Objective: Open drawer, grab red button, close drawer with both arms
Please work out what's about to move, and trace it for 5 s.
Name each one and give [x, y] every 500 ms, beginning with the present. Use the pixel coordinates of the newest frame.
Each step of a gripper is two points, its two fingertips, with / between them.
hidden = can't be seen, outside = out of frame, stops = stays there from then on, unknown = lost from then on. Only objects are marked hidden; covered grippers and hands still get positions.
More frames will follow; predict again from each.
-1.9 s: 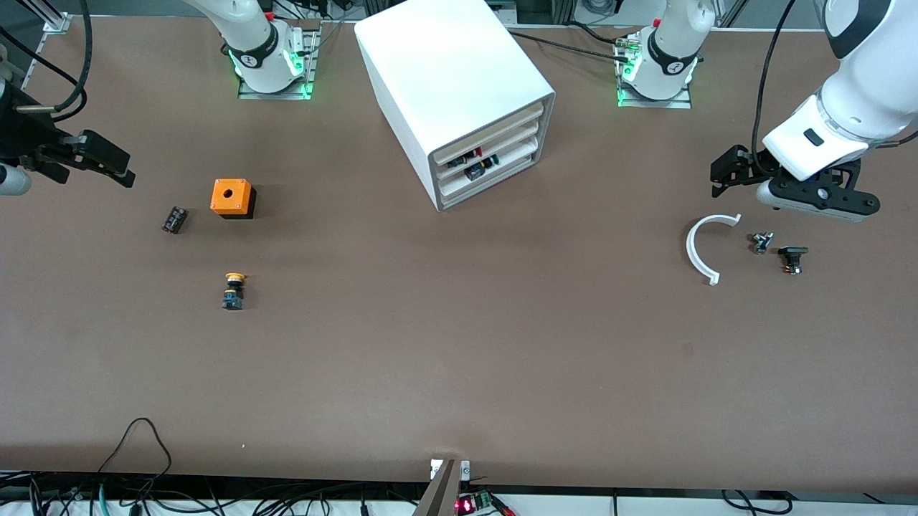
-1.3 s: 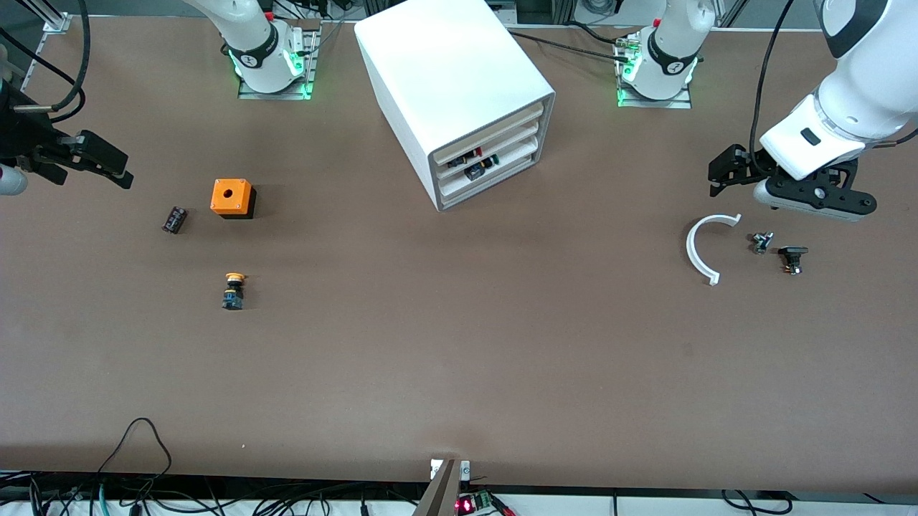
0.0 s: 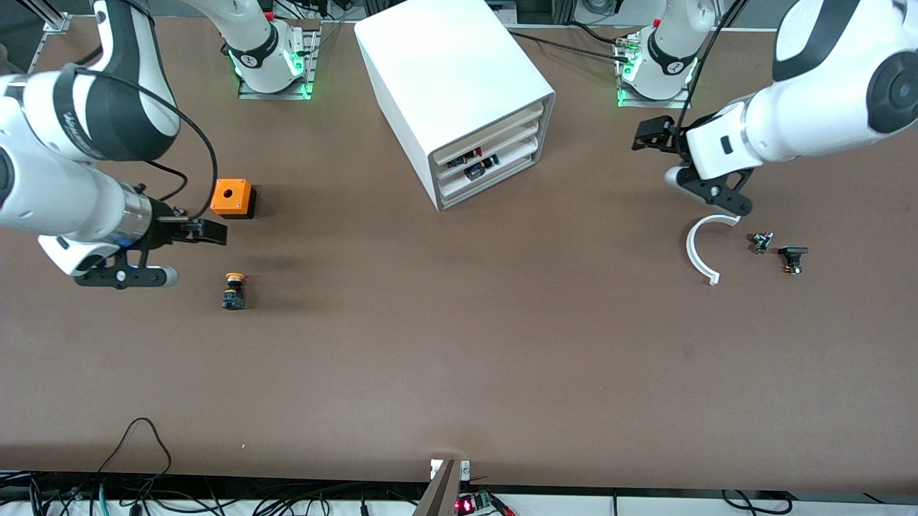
white drawer: [466, 122] [466, 122] [466, 122] [466, 122] [466, 122] [471, 128] [477, 136] [489, 150] [502, 171] stops
red push button: [465, 156] [465, 156] [465, 156] [465, 156] [465, 156] [471, 163] [478, 171] [490, 186] [503, 206] stops
robot's left gripper: [636, 145]/[678, 167] [590, 140]/[619, 165] [529, 146]/[543, 171] [518, 146]/[524, 161] [515, 138]/[520, 152] [507, 135]/[511, 147] [504, 137]/[505, 141] [532, 169]/[533, 174] [546, 187]/[547, 194] [560, 178]/[564, 209] [590, 161]/[597, 193]
robot's right gripper: [171, 238]/[220, 240] [220, 253]/[265, 253] [259, 250]/[303, 254] [305, 241]/[347, 251] [324, 236]/[364, 251] [345, 239]/[383, 259] [359, 243]/[395, 267] [384, 242]/[417, 271] [431, 229]/[459, 262] [470, 207]/[492, 243] [479, 200]/[502, 233]

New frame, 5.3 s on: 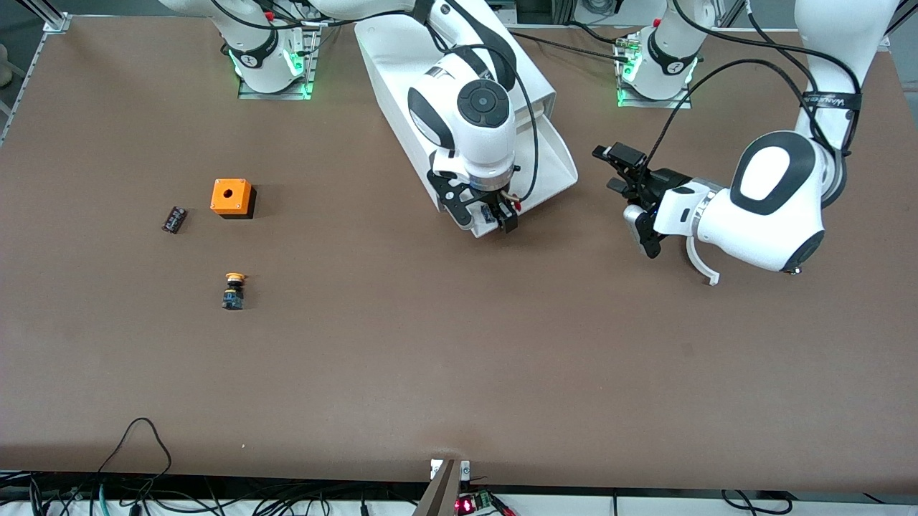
red push button: [503, 206] [503, 206] [505, 208] [468, 225] [404, 253] [333, 273] [286, 295] [266, 301] stops
robot's left gripper: [595, 151]/[607, 181] [602, 140]/[622, 167] [608, 128]/[646, 151] [630, 145]/[678, 165] [638, 181]/[685, 197] [571, 195]/[619, 193] [525, 229]/[565, 225] [514, 235]/[550, 233] [516, 237]/[551, 234] [519, 220]/[555, 215] [529, 226]/[562, 217]
robot's right gripper: [479, 197]/[501, 228] [482, 207]/[494, 223] [485, 210]/[495, 223] [464, 217]/[477, 230] [386, 259]/[402, 268] [316, 289]/[334, 291] [265, 313]/[283, 310] [250, 322]/[267, 318] [248, 314]/[264, 310] [228, 318]/[265, 310] [167, 305]/[213, 299]

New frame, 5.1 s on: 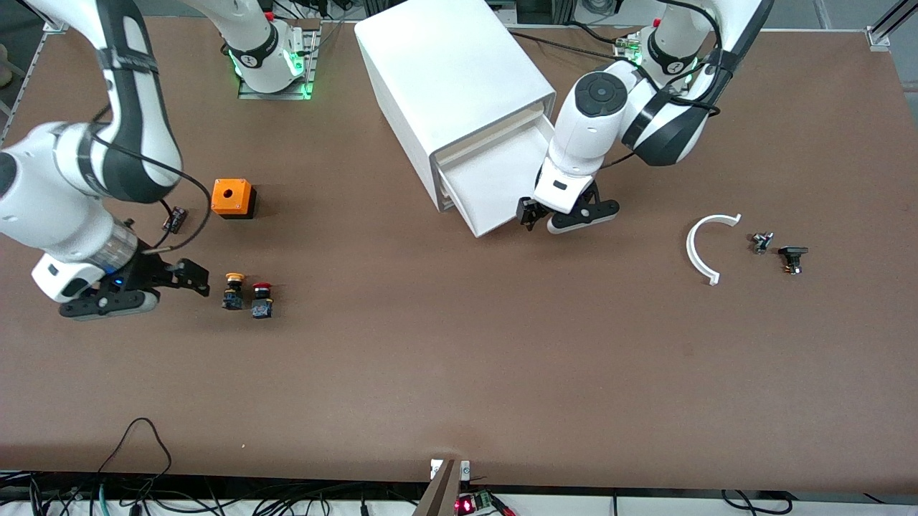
white drawer: [502, 171] [502, 171] [499, 167] [493, 158] [486, 148] [479, 139] [472, 129] [469, 126] stops
robot's left gripper: [528, 226]/[561, 217] [519, 222]/[552, 214] [520, 226]/[553, 217] [512, 222]/[546, 209] [496, 208]/[530, 191] [483, 191]/[517, 175] [483, 183]/[518, 167] [480, 177]/[514, 161] [480, 175]/[516, 161] [478, 171]/[513, 158] [479, 167]/[516, 157]
robot's right gripper: [159, 299]/[205, 293] [123, 260]/[175, 254] [116, 215]/[172, 213] [90, 197]/[150, 196] [91, 189]/[150, 190] [65, 170]/[130, 172] stops

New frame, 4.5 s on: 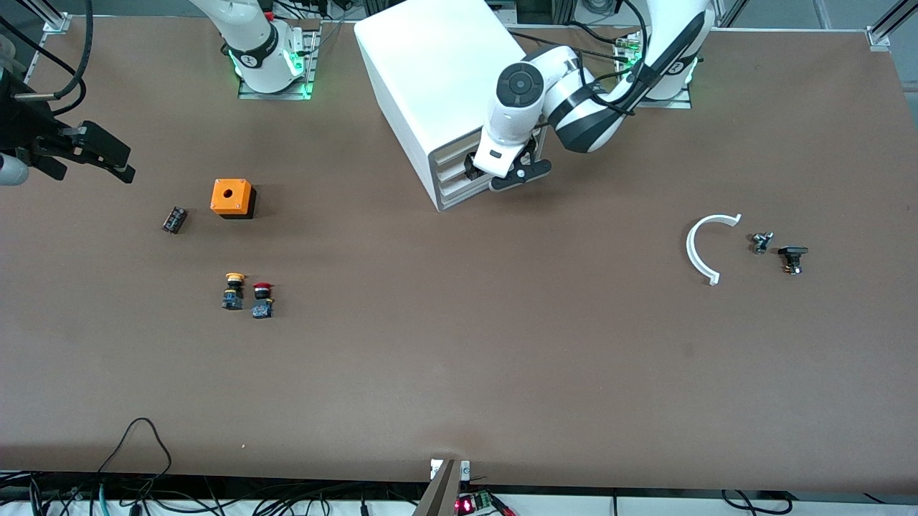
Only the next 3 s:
robot's left gripper: [478, 171]/[513, 158] [479, 168]/[515, 157] [514, 175]/[558, 172] [585, 196]/[635, 206] [681, 198]/[735, 215] [734, 199]/[790, 213] [733, 194]/[789, 208]

